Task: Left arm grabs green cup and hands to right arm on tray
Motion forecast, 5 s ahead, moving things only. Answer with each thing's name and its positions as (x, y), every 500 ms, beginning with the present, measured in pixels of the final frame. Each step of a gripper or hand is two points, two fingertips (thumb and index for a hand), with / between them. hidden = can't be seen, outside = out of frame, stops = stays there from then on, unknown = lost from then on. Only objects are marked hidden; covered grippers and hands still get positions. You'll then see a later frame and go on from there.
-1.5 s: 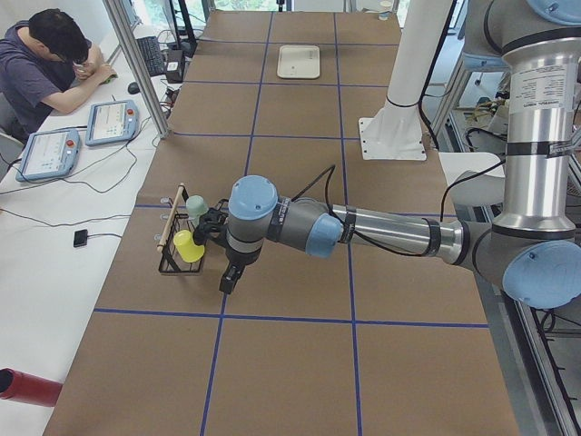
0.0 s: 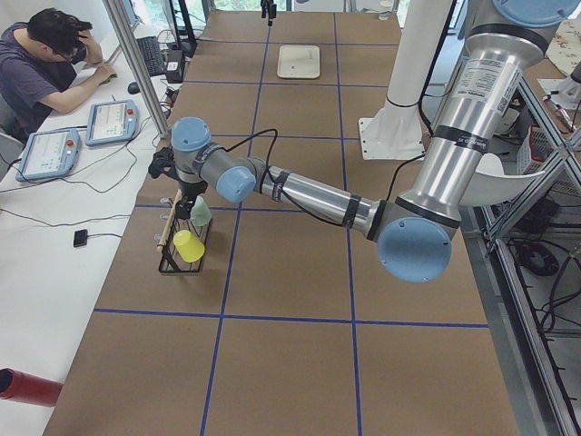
pale green cup: (199, 211) (199, 211) (199, 211) (199, 211) (199, 211) (199, 211) (199, 211) (197, 210) (196, 210) (196, 197) (199, 179)
hand on the left: (80, 38)/(78, 31) (79, 35)/(78, 27) (79, 32)/(77, 22) (79, 28)/(77, 18) (79, 32)/(76, 26) (78, 40)/(74, 42) (77, 49)/(72, 58) (81, 51)/(75, 59) (84, 53)/(79, 60) (86, 51)/(81, 52) (87, 48)/(82, 43)
robot's left gripper: (187, 217)/(202, 194) (191, 209)/(202, 187) (197, 206)/(206, 186) (194, 210)/(203, 190) (193, 212)/(202, 192) (195, 213)/(204, 195) (195, 214)/(205, 197) (194, 215)/(203, 198) (192, 213)/(199, 200) (188, 205)/(196, 192) (196, 179)/(203, 165)

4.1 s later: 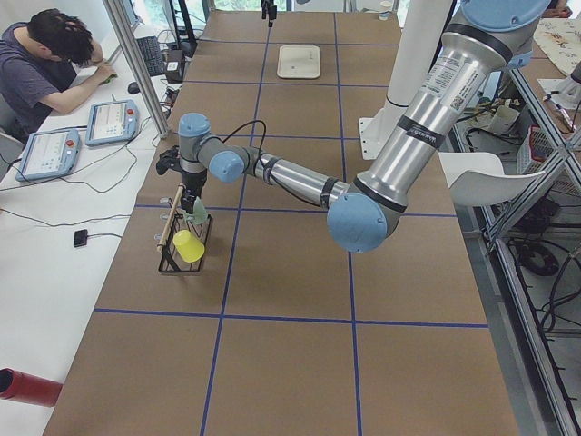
pale green cup: (195, 210) (197, 192) (201, 173) (208, 151) (213, 134) hidden hidden hidden hidden hidden hidden
hand on the left: (85, 54)/(80, 60) (86, 51)/(81, 50) (87, 47)/(83, 42) (89, 43)/(86, 35) (88, 39)/(86, 29) (80, 33)/(79, 22) (75, 32)/(74, 23) (75, 40)/(72, 39) (75, 49)/(70, 56) (78, 48)/(71, 52) (81, 44)/(75, 41)
robot's left gripper: (190, 212)/(198, 199) (189, 199)/(197, 186) (199, 173)/(206, 158) (205, 156)/(210, 140) (218, 135)/(219, 117) (247, 113)/(246, 95) (266, 92)/(263, 74) (280, 69)/(276, 50) (287, 50)/(283, 30) (293, 43)/(287, 24) (296, 44)/(289, 25)
robot's right gripper: (270, 28)/(264, 20) (270, 28)/(264, 20) (270, 27)/(265, 20) (265, 27)/(263, 22) (257, 32)/(260, 32) (253, 34)/(258, 40) (259, 34)/(262, 46) (274, 24)/(274, 42) (287, 16)/(286, 38) outside/(291, 25) outside/(295, 24)

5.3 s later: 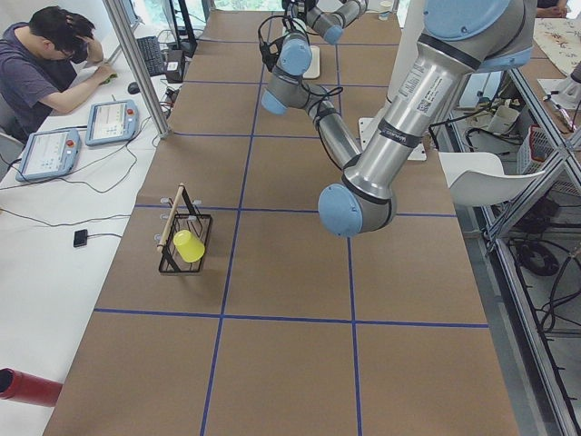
hand on the left: (83, 42)/(76, 35) (81, 38)/(76, 31) (79, 35)/(75, 26) (79, 43)/(75, 40) (80, 56)/(75, 60) (80, 57)/(75, 62) (80, 46)/(74, 43) (79, 35)/(73, 24) (80, 31)/(74, 19) (80, 27)/(76, 17) (80, 26)/(78, 17)
robot's right gripper: (296, 1)/(297, 28) (298, 5)/(299, 32) (296, 6)/(297, 33) (294, 4)/(295, 32) (293, 3)/(294, 31) (293, 2)/(294, 30) (293, 3)/(294, 30) (290, 11)/(291, 31) (289, 14)/(291, 32) (290, 18)/(291, 30) (291, 22)/(291, 27)

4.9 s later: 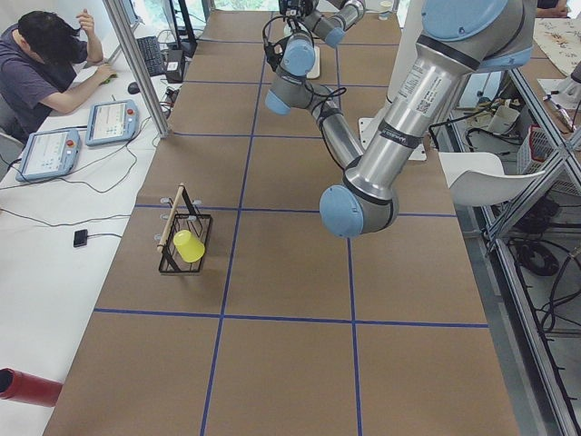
pale green cup: hidden hidden hidden (276, 46) (268, 64) (272, 60) (278, 53) (284, 48) (286, 46) stops
hand on the left: (81, 25)/(78, 15) (79, 31)/(76, 23) (77, 38)/(73, 31) (74, 36)/(69, 29) (68, 19)/(62, 11) (68, 26)/(62, 20) (68, 35)/(63, 35) (69, 40)/(63, 41) (67, 29)/(63, 25) (65, 18)/(62, 8) (67, 15)/(63, 7)
robot's left gripper: (302, 45)/(295, 26) (302, 51)/(294, 23) (300, 53)/(292, 25) (296, 64)/(288, 37) (284, 94)/(278, 69) (263, 129)/(261, 105) (253, 165)/(256, 142) (239, 201)/(249, 180) (231, 240)/(247, 219) (221, 271)/(241, 250) (221, 274)/(241, 252)
robot's right gripper: (291, 20)/(291, 28) (292, 24)/(292, 25) (287, 27)/(287, 28) (271, 43)/(271, 44) (262, 63)/(263, 64) (262, 62)/(262, 62) (272, 57)/(273, 56) (284, 52)/(284, 52) (288, 51)/(288, 50) stops

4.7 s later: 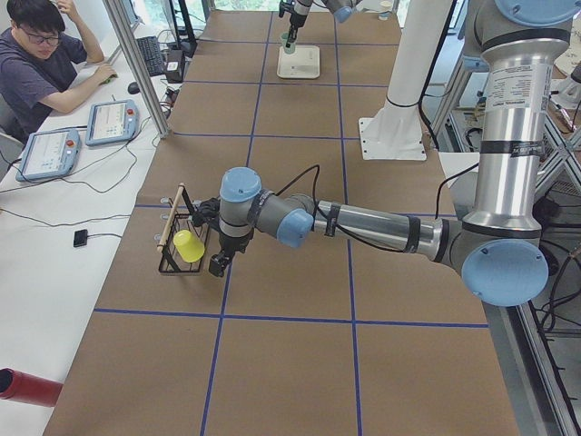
hand on the left: (61, 11)/(55, 4) (72, 17)/(68, 8) (83, 23)/(80, 13) (77, 26)/(73, 19) (65, 28)/(60, 26) (54, 30)/(48, 32) stops
robot's left gripper: (220, 274)/(240, 252) (222, 273)/(242, 251) (223, 272)/(243, 250) (223, 272)/(243, 250) (228, 283)/(247, 259) (247, 308)/(264, 281) (270, 329)/(278, 296) (277, 329)/(283, 294) (275, 324)/(281, 289) stops
robot's right gripper: (287, 48)/(287, 48) (286, 47)/(286, 46) (289, 50)/(289, 45) (291, 48)/(290, 38) (289, 32)/(287, 23) (284, 15)/(281, 7) (284, 10)/(281, 2) (293, 9)/(291, 1) stops

